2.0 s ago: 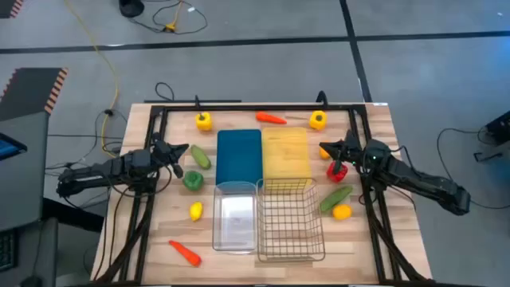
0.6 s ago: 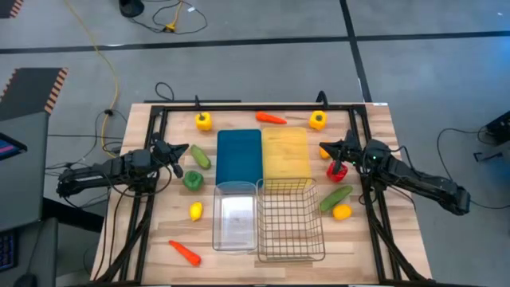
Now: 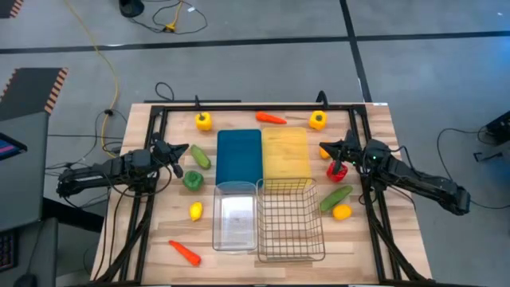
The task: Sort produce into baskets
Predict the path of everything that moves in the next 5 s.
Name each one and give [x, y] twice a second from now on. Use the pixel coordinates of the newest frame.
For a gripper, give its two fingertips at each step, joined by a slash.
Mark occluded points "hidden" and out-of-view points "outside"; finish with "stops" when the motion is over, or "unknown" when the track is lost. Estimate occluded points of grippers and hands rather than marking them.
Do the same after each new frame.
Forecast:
robot's right gripper: [319, 145]/[320, 143] [320, 143]/[322, 139] [319, 145]/[324, 134] [330, 138]/[334, 126] [337, 145]/[343, 134] [328, 154]/[336, 143] [326, 156]/[334, 145] [330, 161]/[339, 146] [330, 164]/[340, 150] [333, 173]/[342, 159] [333, 174]/[343, 161]

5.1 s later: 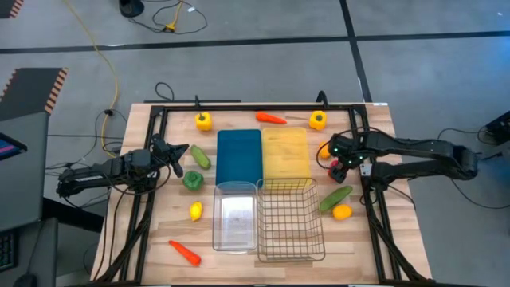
red bell pepper: [337, 171] [339, 171] [333, 164] [307, 150] [292, 140] [293, 136] [293, 135] [291, 137] stops
robot's left gripper: [189, 146]/[189, 146] [189, 146]/[189, 146] [189, 146]/[189, 146] [189, 146]/[189, 146] [189, 146]/[189, 146] [189, 146]/[189, 146] [189, 146]/[189, 146] [188, 145]/[190, 147] [193, 153]/[195, 161] [191, 154]/[192, 163] [192, 146]/[195, 156]
robot's right gripper: [333, 175]/[343, 162] [333, 177]/[342, 166] [329, 168]/[338, 157] [300, 152]/[308, 140] [291, 144]/[299, 133] [290, 141]/[299, 129] stops

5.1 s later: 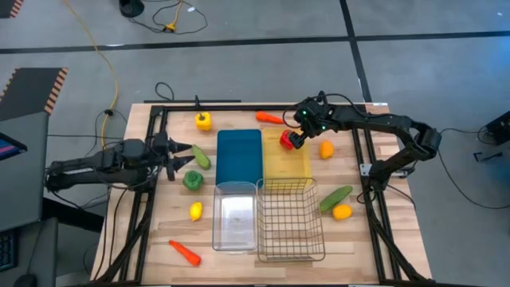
green bell pepper: [193, 181] [193, 181] [193, 181] [193, 181] [193, 181] [193, 181] [193, 181] [193, 180] [194, 179] [203, 164] [236, 146]
robot's left gripper: [193, 147]/[196, 156] [201, 157]/[204, 169] [191, 154]/[196, 165] [192, 158]/[199, 169] [193, 162]/[201, 172] [185, 163]/[198, 174] [187, 171]/[199, 182] [187, 174]/[200, 185] [189, 174]/[199, 183] [197, 162]/[207, 171] [232, 140]/[241, 149]

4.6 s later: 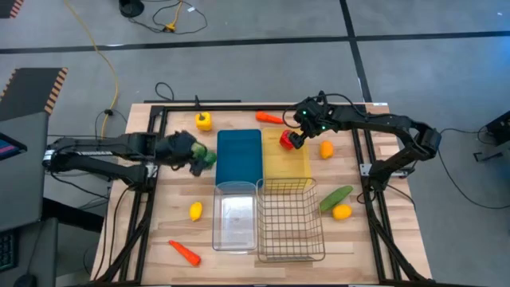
green bell pepper: [206, 159] [244, 143] [256, 144] [269, 146] [276, 147] stops
robot's left gripper: [200, 154]/[211, 162] [240, 138]/[249, 147] [270, 142]/[277, 153] [272, 141]/[280, 153] [273, 139]/[279, 156] [267, 135]/[273, 152] [250, 125]/[256, 143] [222, 126]/[232, 142] [208, 143]/[219, 156] [212, 146]/[223, 160] [213, 148]/[223, 162]
robot's right gripper: [289, 140]/[300, 130] [291, 136]/[302, 125] [299, 131]/[310, 119] [303, 133]/[314, 122] [303, 133]/[315, 122] [310, 140]/[322, 130] [320, 140]/[336, 131] [318, 148]/[333, 140] [318, 151]/[333, 143] [320, 156]/[333, 149] [318, 152]/[329, 146]

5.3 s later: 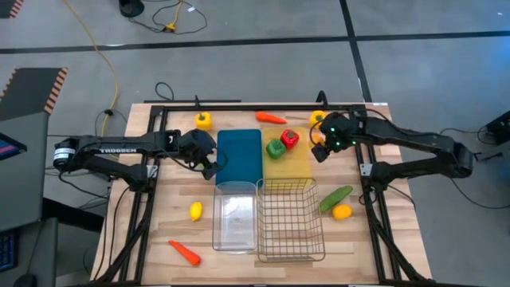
orange: [319, 142] [307, 172] [299, 198] [291, 204] [279, 204] stops
yellow lemon: [196, 211] [196, 211] [196, 211] [196, 211] [196, 211] hidden hidden hidden hidden [250, 192] [274, 199]
robot's left gripper: [214, 153]/[223, 167] [215, 153]/[223, 168] [215, 153]/[223, 169] [206, 171]/[211, 188] [196, 188]/[206, 203] [190, 201]/[203, 216] [193, 204]/[203, 217] [194, 210]/[200, 217] [205, 194]/[211, 204] [260, 194]/[262, 206] [277, 194]/[279, 206]
robot's right gripper: [312, 152]/[321, 145] [306, 185]/[308, 173] [302, 209]/[302, 195] [299, 210]/[300, 193] [298, 210]/[300, 190] [298, 210]/[300, 190] [298, 210]/[300, 190] [298, 210]/[300, 190] [298, 210]/[300, 190] [299, 205]/[302, 185] [315, 211]/[315, 190]

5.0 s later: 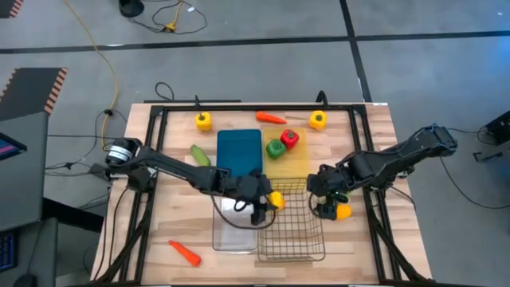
yellow lemon: [274, 199] [274, 195] [280, 233] [292, 239] stops
orange: [342, 211] [342, 211] hidden hidden hidden hidden [331, 209] [314, 205] [297, 210] [295, 210] [291, 220]
robot's left gripper: [277, 194]/[279, 206] [277, 189]/[279, 203] [277, 188]/[279, 204] [277, 188]/[279, 204] [277, 187]/[280, 203] [266, 169]/[270, 185] [240, 146]/[247, 162] [219, 139]/[227, 152] [211, 130]/[221, 142] [210, 128]/[221, 139] [209, 126]/[220, 136]
robot's right gripper: [315, 211]/[315, 190] [333, 220]/[334, 198] [340, 217]/[340, 196] [343, 219]/[343, 199] [343, 219]/[343, 202] [339, 221]/[339, 206] [335, 217]/[335, 202] [312, 213]/[310, 196] [299, 219]/[294, 201] [298, 217]/[294, 200] [299, 220]/[293, 196]

